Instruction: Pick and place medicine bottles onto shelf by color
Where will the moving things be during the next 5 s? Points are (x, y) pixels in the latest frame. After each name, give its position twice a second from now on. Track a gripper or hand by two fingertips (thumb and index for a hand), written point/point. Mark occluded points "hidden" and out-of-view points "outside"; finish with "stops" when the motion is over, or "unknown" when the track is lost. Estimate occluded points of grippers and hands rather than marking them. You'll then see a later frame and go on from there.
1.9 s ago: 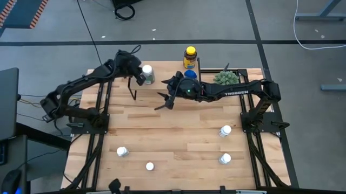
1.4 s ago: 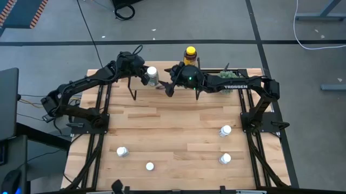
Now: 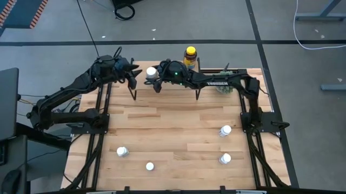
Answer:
green-label bottle with white cap: (152, 76) (152, 76) (155, 72) (168, 60) (167, 60) (169, 60) (169, 63) stops
robot's left gripper: (139, 66)/(142, 70) (139, 67)/(142, 71) (139, 68)/(142, 72) (139, 69)/(142, 72) (141, 72)/(143, 75) stops
robot's right gripper: (146, 78)/(152, 67) (147, 77)/(153, 67) (149, 74)/(153, 67) (164, 57)/(170, 51) (162, 59)/(168, 54) (165, 56)/(172, 52) (164, 60)/(172, 57) (166, 58)/(174, 57) stops

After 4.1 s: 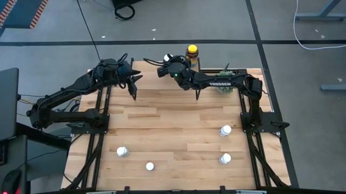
robot's left gripper: (141, 72)/(143, 76) (141, 73)/(142, 77) (140, 74)/(142, 77) (140, 75)/(142, 78) (140, 76)/(141, 79) (139, 76)/(141, 80) (139, 76)/(141, 80) (137, 79)/(139, 82) (133, 81)/(135, 85) (137, 88)/(138, 92) (139, 87)/(139, 91)
robot's right gripper: (164, 59)/(173, 57) (165, 58)/(174, 56) (165, 59)/(175, 55) (164, 63)/(175, 58) (159, 72)/(169, 66) (158, 70)/(167, 64) (158, 70)/(167, 63) (151, 87)/(157, 78) (151, 131)/(151, 119) (157, 156)/(156, 143) (151, 167)/(151, 154)

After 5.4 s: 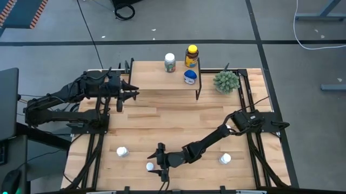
pink bottle with white cap: (150, 167) (150, 167) (150, 167) (150, 167) (150, 167) (150, 167) (150, 167) (150, 157) (149, 140) hidden hidden
robot's right gripper: (148, 171)/(147, 159) (150, 173)/(149, 161) (150, 172)/(149, 161) (150, 172)/(149, 161) (150, 171)/(149, 160) (148, 172)/(148, 161) (148, 172)/(147, 162) (147, 169)/(147, 161) (145, 141)/(148, 134) (153, 94)/(159, 89) (163, 78)/(169, 75)

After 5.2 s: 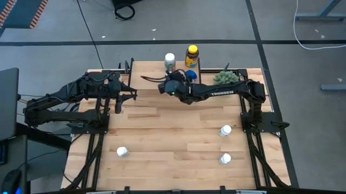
pink bottle with white cap: hidden hidden hidden hidden (161, 87) (153, 117) (146, 137) (136, 144) (131, 149) stops
robot's left gripper: (137, 90)/(137, 95) (137, 91)/(137, 95) (137, 91)/(137, 95) (137, 92)/(137, 96) (135, 95)/(135, 99) (133, 96)/(134, 100) (133, 106)/(133, 110) (130, 125)/(129, 129) (127, 129)/(128, 135) (117, 149)/(119, 154) (117, 145)/(120, 154)
robot's right gripper: (166, 76)/(172, 74) (167, 77)/(173, 75) (167, 77)/(173, 75) (165, 77)/(174, 74) (158, 86)/(167, 81) (157, 108)/(163, 98) (156, 134)/(159, 123) (153, 149)/(154, 138) (153, 148)/(153, 137) (154, 145)/(154, 134) (156, 144)/(155, 133)

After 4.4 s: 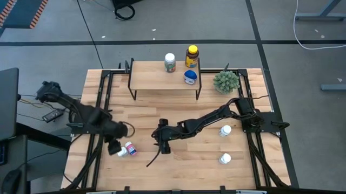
pink bottle with white cap: (131, 149) (131, 149) (131, 149) (132, 148) (132, 148) hidden (148, 140) (156, 137) (165, 135) (173, 132) (181, 130)
small white bottle: (123, 152) hidden hidden hidden hidden hidden (142, 93) (146, 73) (149, 69) (152, 66) (150, 66)
robot's left gripper: (116, 147)/(118, 152) (114, 144)/(117, 152) (118, 145)/(122, 156) (119, 149)/(123, 158) (121, 148)/(123, 153) (128, 127)/(129, 133) (135, 84)/(136, 91) (146, 62)/(147, 68) (146, 60)/(148, 66) (148, 62)/(149, 68) (145, 63)/(147, 68)
robot's right gripper: (154, 145)/(153, 133) (155, 144)/(154, 133) (158, 145)/(157, 134) (158, 146)/(158, 135) (159, 146)/(159, 135) (163, 149)/(162, 138) (166, 154)/(165, 142) stops

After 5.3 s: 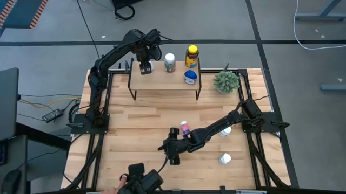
pink bottle with white cap: (185, 128) (194, 126) (201, 124) (210, 121) (218, 119) (227, 117) (235, 115) (237, 115) hidden hidden hidden
human hand: (123, 192)/(125, 176) (126, 192)/(126, 176) (126, 192)/(125, 175) (123, 192)/(122, 179) (119, 193)/(117, 188) outside outside outside outside outside outside
robot's left gripper: (145, 63)/(146, 69) (146, 63)/(147, 70) (145, 62)/(146, 70) (144, 59)/(145, 67) (142, 58)/(144, 66) (141, 71)/(143, 76) (150, 88)/(152, 92) (156, 105)/(156, 109) (155, 109)/(156, 112) stops
robot's right gripper: (165, 153)/(165, 142) (165, 153)/(165, 142) (165, 153)/(165, 142) (165, 153)/(165, 142) (164, 150)/(165, 139) (166, 138)/(169, 127) (186, 128)/(190, 117) (212, 129)/(217, 119) (222, 132)/(230, 124) (224, 132)/(233, 125) (224, 133)/(231, 127)

